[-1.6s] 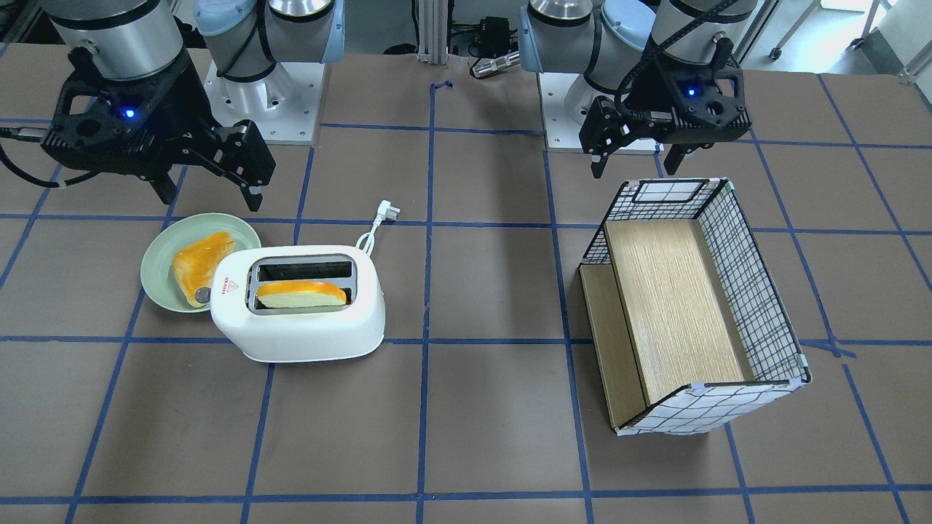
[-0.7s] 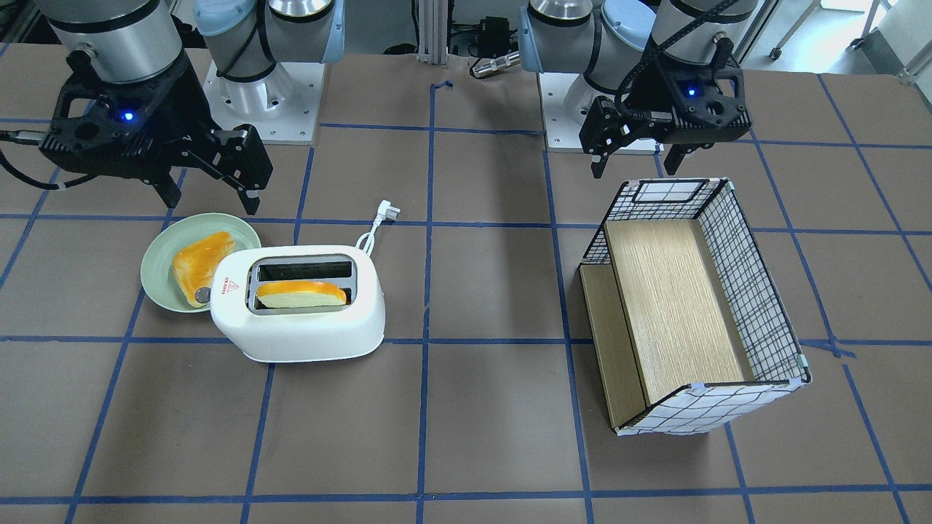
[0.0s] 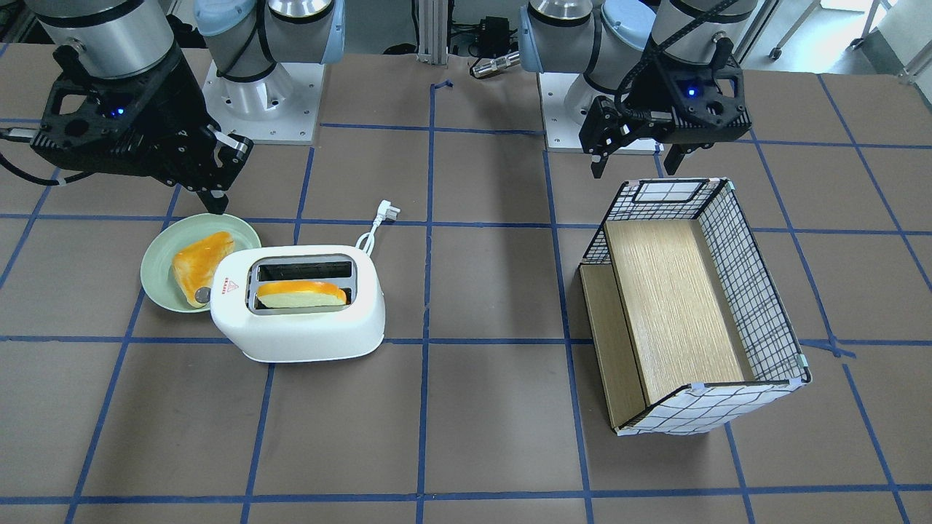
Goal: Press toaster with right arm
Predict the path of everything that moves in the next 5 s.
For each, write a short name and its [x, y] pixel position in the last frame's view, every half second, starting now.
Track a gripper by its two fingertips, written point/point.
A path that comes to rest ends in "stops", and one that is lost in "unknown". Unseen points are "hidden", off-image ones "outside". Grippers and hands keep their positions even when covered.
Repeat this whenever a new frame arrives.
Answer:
robot's right gripper: [219, 209]/[218, 209] [132, 245]/[132, 245] [129, 293]/[129, 293] [172, 306]/[171, 306] [192, 302]/[191, 302] [202, 295]/[202, 295] [204, 294]/[203, 294] [207, 293]/[207, 293] [208, 295]/[208, 295] [211, 300]/[210, 300] [217, 304]/[217, 304]

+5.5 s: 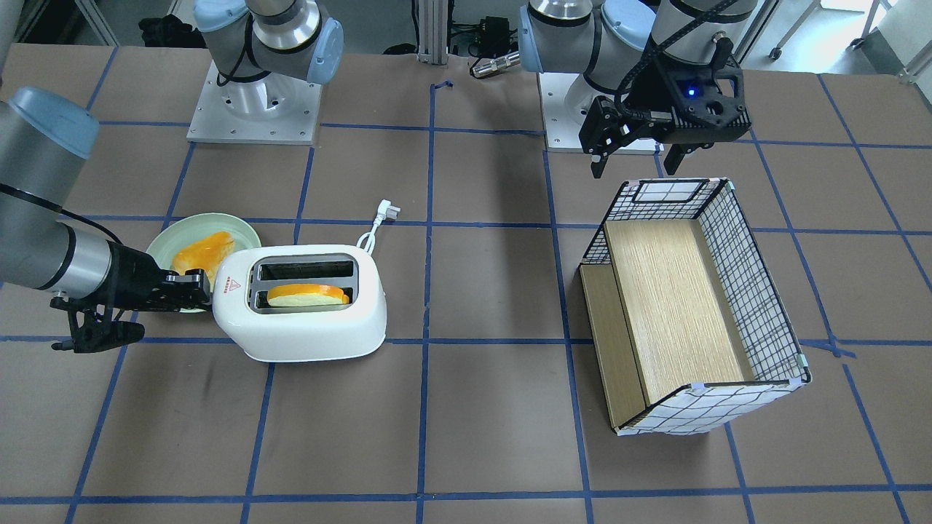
robot's right gripper: [219, 305]/[219, 305] [209, 300]/[209, 300] [190, 269]/[190, 269] [164, 225]/[164, 225] [186, 197]/[185, 197] [209, 185]/[209, 185] [218, 190]/[218, 190] [233, 200]/[220, 199] [257, 201]/[191, 197] stops

